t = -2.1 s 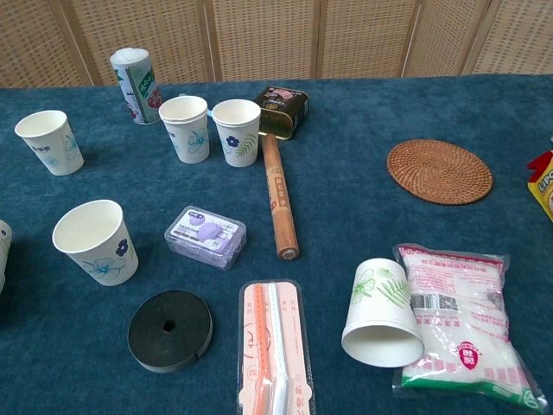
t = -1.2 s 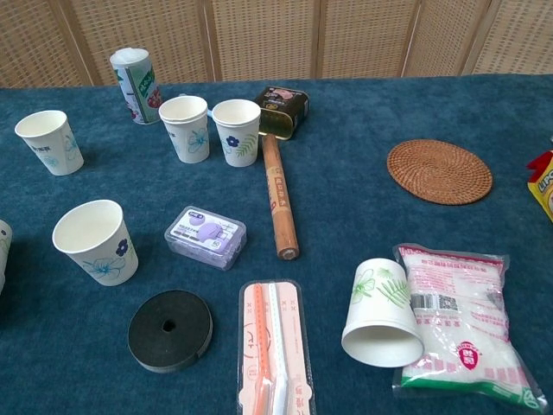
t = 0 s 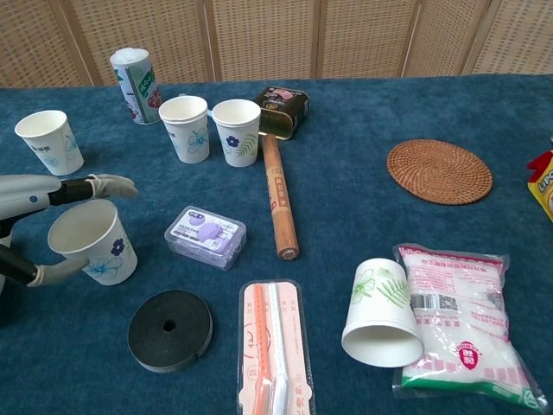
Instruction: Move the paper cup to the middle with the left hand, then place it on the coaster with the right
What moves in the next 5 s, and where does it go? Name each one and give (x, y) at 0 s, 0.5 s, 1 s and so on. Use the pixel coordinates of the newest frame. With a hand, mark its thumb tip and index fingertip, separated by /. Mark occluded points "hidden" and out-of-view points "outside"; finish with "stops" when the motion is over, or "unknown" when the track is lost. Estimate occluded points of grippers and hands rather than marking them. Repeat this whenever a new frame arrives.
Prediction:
white paper cup with blue flower print: (94, 242) (97, 239) (114, 208) (212, 144) (311, 159) (367, 175) (393, 183) (398, 186) stops
left robot hand: (87, 260)/(137, 193) (96, 257)/(143, 204) (125, 211)/(162, 189) (221, 139)/(253, 120) (323, 155)/(346, 135) (379, 175)/(400, 151) (402, 181)/(424, 146) (381, 155)/(408, 102) (294, 87)/(327, 27) outside outside

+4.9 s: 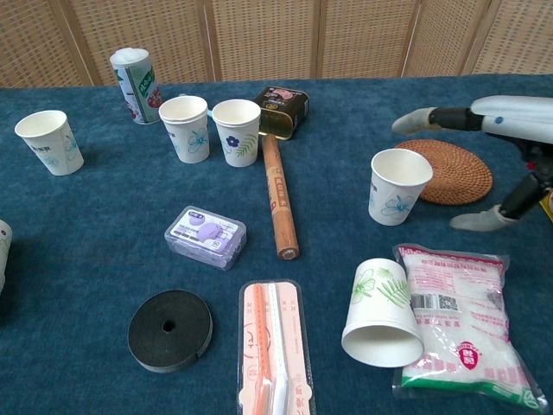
white paper cup with blue flower print: (398, 186) (398, 186) (398, 186) (399, 187) (401, 188) (398, 151) (421, 132) (446, 136) (448, 141) stops
right robot hand: (452, 223)/(393, 128) (391, 202)/(344, 129) (398, 208)/(354, 143) (397, 200)/(366, 163) (398, 200)/(372, 171) (396, 159)/(372, 133) (418, 138)/(396, 114) (443, 142)/(421, 120) (445, 147)/(422, 121) (444, 147)/(413, 105) (442, 132)/(414, 82)

